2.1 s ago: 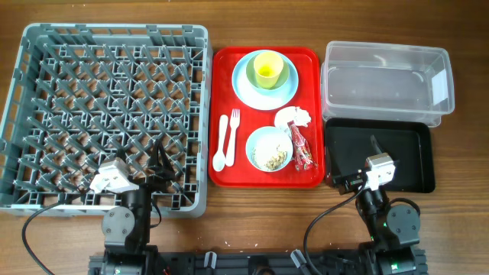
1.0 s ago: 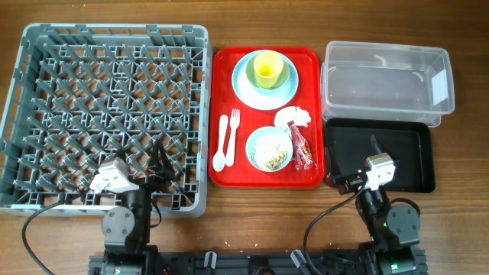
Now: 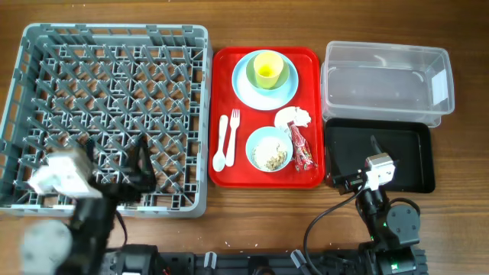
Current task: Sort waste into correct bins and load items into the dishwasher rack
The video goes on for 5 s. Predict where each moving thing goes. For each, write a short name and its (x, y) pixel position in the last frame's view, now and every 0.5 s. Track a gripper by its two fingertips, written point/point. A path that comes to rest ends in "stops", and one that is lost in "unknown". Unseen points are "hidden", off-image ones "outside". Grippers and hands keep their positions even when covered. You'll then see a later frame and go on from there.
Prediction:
white plastic fork: (232, 137) (232, 137) (232, 137) (234, 137) (213, 129) (182, 123) (190, 132) stops
white plastic spoon: (221, 144) (221, 144) (221, 144) (221, 144) (221, 144) (221, 144) (221, 144) (221, 144) (221, 144) (222, 145) (212, 138)
robot's left gripper: (94, 137)/(143, 134) (222, 96)/(225, 95) (234, 120)/(243, 120) (233, 136)/(240, 136) (230, 118)/(230, 118) (182, 114)/(183, 114) (181, 113)/(188, 113) (227, 144)/(233, 145) (221, 148)/(227, 149) (221, 143)/(226, 144) (229, 122)/(229, 122)

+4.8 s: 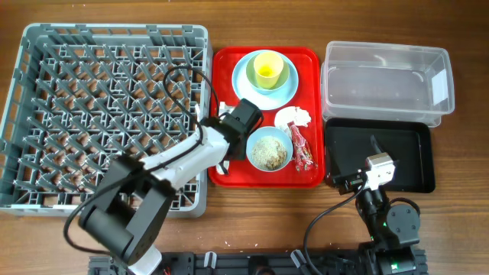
white plastic spoon: (223, 146) (196, 127) (197, 130) stops
light blue bowl: (269, 149) (269, 149) (269, 149) (269, 149) (269, 149) (269, 149) (269, 149) (269, 149) (269, 149) (270, 150) (303, 141)
robot's left gripper: (224, 147)/(224, 147) (185, 113)/(186, 113) (182, 120)/(194, 121) (187, 103)/(228, 102) (188, 103)/(229, 102) (90, 104)/(126, 81) (81, 106)/(116, 82) stops
robot's right gripper: (328, 148)/(369, 136) (328, 148)/(369, 136) (328, 148)/(369, 136) (328, 148)/(369, 136) (328, 148)/(369, 136) (328, 148)/(369, 136) (348, 148)/(394, 138) (253, 157)/(269, 154) (244, 156)/(250, 153) (250, 161)/(250, 161) (298, 144)/(299, 144)

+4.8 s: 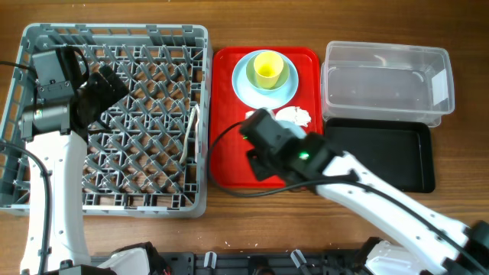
light blue bowl: (283, 143) (341, 138) (365, 135) (371, 133) (367, 138) (378, 122) (303, 131) (252, 143) (241, 146) stops
robot's right gripper: (260, 155)/(261, 155) (358, 129)/(359, 129) (377, 122)/(377, 122) (380, 125)/(380, 125) (373, 131)/(373, 131) (388, 114)/(388, 114) (315, 111)/(316, 111) (216, 156)/(240, 144) (292, 153)/(314, 150) (299, 152)/(300, 152) (355, 75)/(355, 75)

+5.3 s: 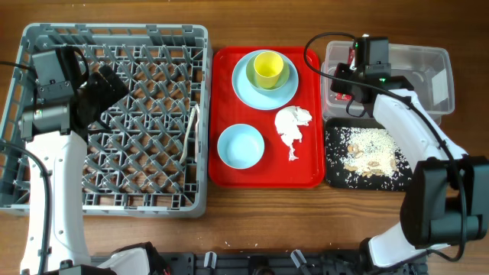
red wrapper: (346, 76) (342, 81) (339, 85) stops
crumpled white napkin: (292, 128) (292, 128) (292, 128) (301, 125) (364, 92) (374, 92) stops
robot's left gripper: (81, 107)/(116, 82) (81, 107)/(116, 82) (81, 107)/(116, 82) (81, 107)/(116, 82) (81, 107)/(116, 82) (81, 107)/(116, 82) (81, 107)/(116, 82) (81, 107)/(116, 82) (81, 107)/(116, 82) (82, 106)/(116, 81) (239, 139)/(253, 141)
robot's right gripper: (347, 77)/(348, 78) (342, 93)/(344, 93) (297, 106)/(319, 100) (284, 126)/(286, 125) (374, 67)/(375, 67) (363, 87)/(406, 93) (359, 128)/(402, 133) (344, 118)/(382, 126) (383, 171)/(437, 164) (372, 190)/(421, 186) (372, 190)/(421, 187)

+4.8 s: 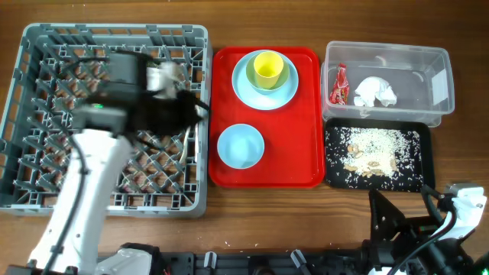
light blue bowl: (241, 146) (239, 144) (230, 137) (230, 126) (221, 83) (195, 53) (183, 64) (183, 71) (181, 74) (177, 77) (175, 79)
robot's left gripper: (191, 115)/(205, 109) (265, 161)/(274, 164) (254, 141)/(266, 144) (246, 144)/(253, 145) (262, 92)/(262, 92) (188, 30)/(188, 30) (165, 60)/(163, 34) (142, 35)/(147, 10) (187, 64)/(187, 64) (225, 23)/(244, 22) (278, 66)/(291, 72)

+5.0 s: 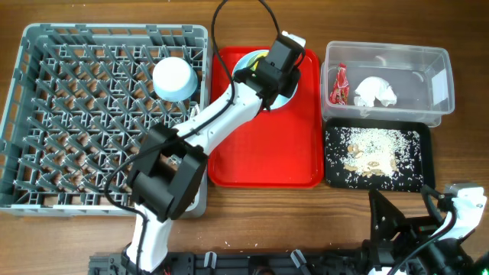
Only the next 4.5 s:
white plastic fork: (189, 134) (189, 134) (189, 134) (189, 134) (189, 134) (189, 134) (189, 134) (189, 134) (183, 141) (181, 143)
white plastic spoon: (197, 134) (197, 134) (197, 134) (197, 134) (197, 134) (197, 134) (197, 134) (197, 134) (191, 140) (189, 141)
yellow cup: (267, 69) hidden (194, 136) (183, 132) (160, 136) (159, 139) (159, 139) (159, 140) (153, 147) (154, 149)
robot's left gripper: (278, 66)/(291, 72) (272, 72)/(272, 72) (194, 128)/(194, 128) (172, 123)/(172, 123) (148, 143)/(150, 122) (137, 118)/(149, 109) (158, 126)/(158, 126) (160, 118)/(160, 118) (161, 141)/(161, 141) (168, 133)/(172, 132)

